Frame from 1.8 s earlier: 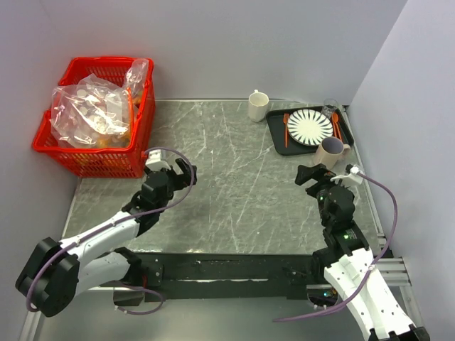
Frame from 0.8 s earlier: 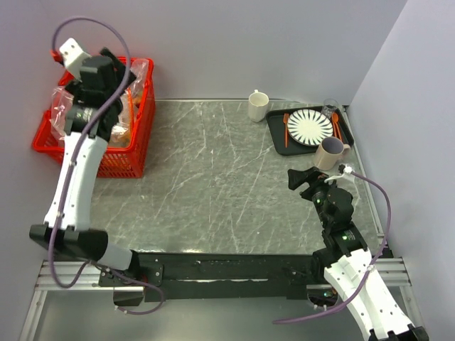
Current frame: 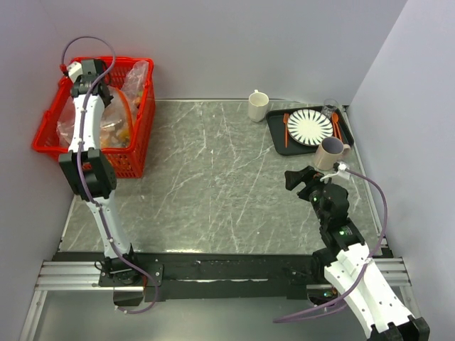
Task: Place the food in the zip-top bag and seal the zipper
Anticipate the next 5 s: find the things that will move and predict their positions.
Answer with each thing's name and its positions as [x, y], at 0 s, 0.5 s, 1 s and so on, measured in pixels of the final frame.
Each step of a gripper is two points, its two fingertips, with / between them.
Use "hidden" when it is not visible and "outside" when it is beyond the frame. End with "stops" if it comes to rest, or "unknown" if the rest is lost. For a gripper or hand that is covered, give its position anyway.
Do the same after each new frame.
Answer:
clear zip bag with orange zipper and white slider: hidden hidden hidden hidden hidden hidden [91, 114] [93, 114] [94, 114] [93, 111] [92, 104]
clear zip bag with orange zipper: [96, 117] [123, 33] [166, 86] [209, 141] stops
clear bag with white polka dots: [98, 119] [98, 119] [98, 119] [98, 119] [97, 114] [134, 47] [186, 110] [189, 122] stops
crumpled clear plastic bag: [133, 84] [132, 87] [131, 85] [131, 84] [124, 77] [145, 22] [230, 84] [235, 104] stops
robot's left gripper: [100, 107]/[100, 107] outside [105, 64]/[125, 47] [106, 88]/[127, 76] [121, 99]/[121, 99] outside [156, 76]/[175, 64] [71, 69]/[99, 52] [88, 105]/[114, 92] [85, 115]/[107, 105] [102, 86]/[102, 86]
robot's right gripper: [287, 172]/[304, 180] [288, 172]/[306, 180] [288, 172]/[306, 181] [287, 173]/[305, 182] [287, 173]/[305, 182] [287, 173]/[305, 182] [278, 168]/[297, 174] [240, 161]/[259, 162] [201, 153]/[218, 151] [203, 160]/[221, 156] [213, 159]/[231, 155]

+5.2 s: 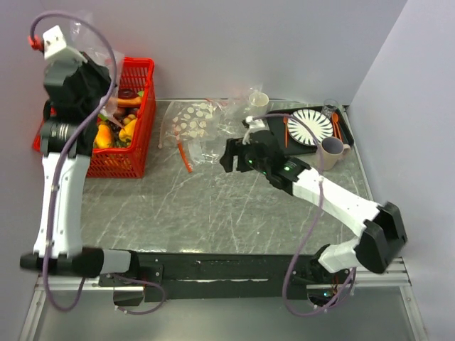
clear zip bag with orange zipper and white slider: [96, 70] [217, 154] [224, 205] [224, 206] [224, 206] [224, 205] [227, 205] [228, 205] [230, 203] [236, 202] [236, 202]
robot's left gripper: [109, 69]/[109, 69] [213, 144]/[227, 141] [209, 143]/[231, 144] [160, 139]/[185, 135] [144, 145]/[170, 139] [149, 149]/[173, 144] [156, 158]/[179, 153] [152, 157]/[176, 152] [151, 157]/[175, 153] [155, 157]/[179, 153] [159, 157]/[183, 153]
robot's right gripper: [221, 160]/[240, 157] [268, 161]/[290, 162] [247, 183]/[265, 179] [204, 197]/[215, 192] [195, 209]/[207, 203] [202, 211]/[202, 211] [203, 201]/[207, 200] [203, 213]/[217, 207] [210, 216]/[214, 214] [221, 214]/[221, 214] [217, 221]/[238, 210]

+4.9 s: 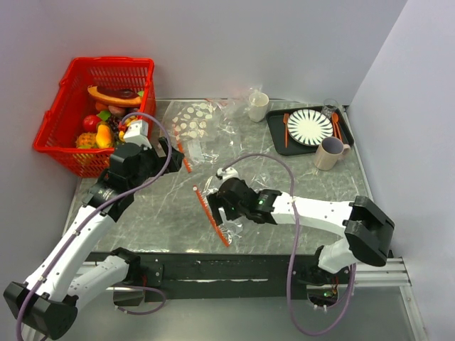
clear zip bag with orange zipper and white slider: [236, 202] [236, 201] [240, 196] [238, 179] [230, 179] stops
robot's left gripper: [159, 158]/[182, 154] [160, 156]/[183, 153] [167, 164]/[188, 160] [191, 170]/[207, 167] [205, 167]/[215, 163] [209, 168]/[217, 165] [212, 166]/[218, 164] [215, 164]/[218, 163] [213, 165]/[216, 164] [213, 165]/[215, 164] [215, 167]/[219, 165]
robot's right gripper: [214, 216]/[235, 206] [222, 222]/[232, 216] [226, 211]/[226, 211] [234, 187]/[234, 187] [227, 187]/[227, 187] stops

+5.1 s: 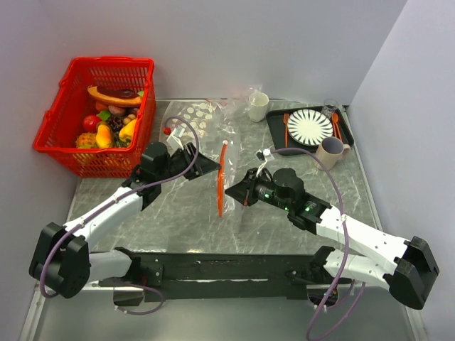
clear zip bag with orange zipper and white slider: [229, 182] [228, 182] [228, 180] [225, 176] [223, 176] [216, 172] [211, 171] [209, 170] [209, 171] [210, 171] [214, 172]
robot's left gripper: [215, 168]/[220, 166] [219, 167]/[222, 166] [220, 167]/[220, 167] [220, 165]/[220, 165] [216, 165]/[216, 165] [206, 152]/[206, 152] [202, 155]/[202, 155] [203, 155]/[203, 155] [202, 155]/[202, 155] [203, 157]/[203, 157] [202, 159]/[207, 159]
robot's right gripper: [226, 190]/[226, 190] [226, 190]/[226, 190] [223, 192]/[233, 189] [213, 182]/[227, 177] [214, 190]/[229, 183] [211, 187]/[226, 180] [204, 189]/[218, 181] [202, 192]/[215, 185] [205, 188]/[218, 183] [203, 188]/[213, 184] [207, 179]/[207, 179]

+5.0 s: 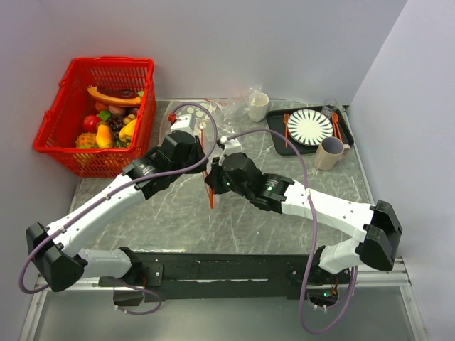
clear zip bag with orange zipper and white slider: [213, 172] [220, 169] [218, 169] [219, 169] [219, 169] [218, 170] [220, 169] [223, 170] [233, 168] [251, 165] [244, 160]
robot's left gripper: [202, 159]/[207, 159] [190, 160]/[209, 158] [203, 166]/[217, 165] [206, 166]/[219, 166] [209, 166]/[216, 165] [213, 169]/[213, 169] [214, 169]/[214, 169] [218, 171]/[218, 171] [215, 165]/[215, 165] [229, 162]/[229, 162] [209, 165]/[218, 164]
robot's right gripper: [207, 179]/[207, 179] [214, 176]/[214, 176] [212, 177]/[212, 177] [213, 177]/[213, 177] [214, 176]/[214, 176] [215, 176]/[215, 176] [225, 172]/[226, 172] [226, 161]/[230, 160] [240, 164]/[240, 164] [276, 147]/[276, 147] [269, 150]/[269, 150]

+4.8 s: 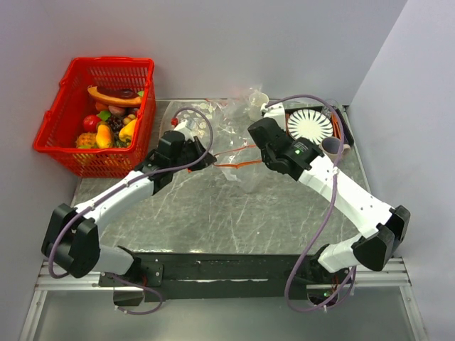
clear zip bag with orange zipper and white slider: [243, 163] [246, 154] [248, 149] [248, 151] [250, 157] [250, 158] [248, 157] [246, 159] [246, 163] stops
bunch of small yellow-brown fruit: [119, 143] [119, 143] [119, 143] [119, 143] [119, 143] [119, 143] [119, 143] [119, 143] [118, 143] [110, 137] [109, 133]
robot's left gripper: [214, 159]/[214, 159] [189, 151]/[210, 147] [112, 120]/[139, 108] [97, 136]/[120, 121] [121, 146]/[124, 144] [131, 116]/[131, 116] [110, 114]/[134, 102] [90, 139]/[111, 124] [102, 149]/[117, 138] [91, 133]/[102, 124] [80, 120]/[93, 110]
robot's right gripper: [274, 148]/[274, 148] [261, 144]/[261, 144] [255, 138]/[255, 138] [254, 140]/[254, 140] [253, 148]/[253, 148] [256, 147]/[256, 147] [249, 148]/[249, 148] [248, 148]/[248, 148] [245, 156]/[245, 156] stops

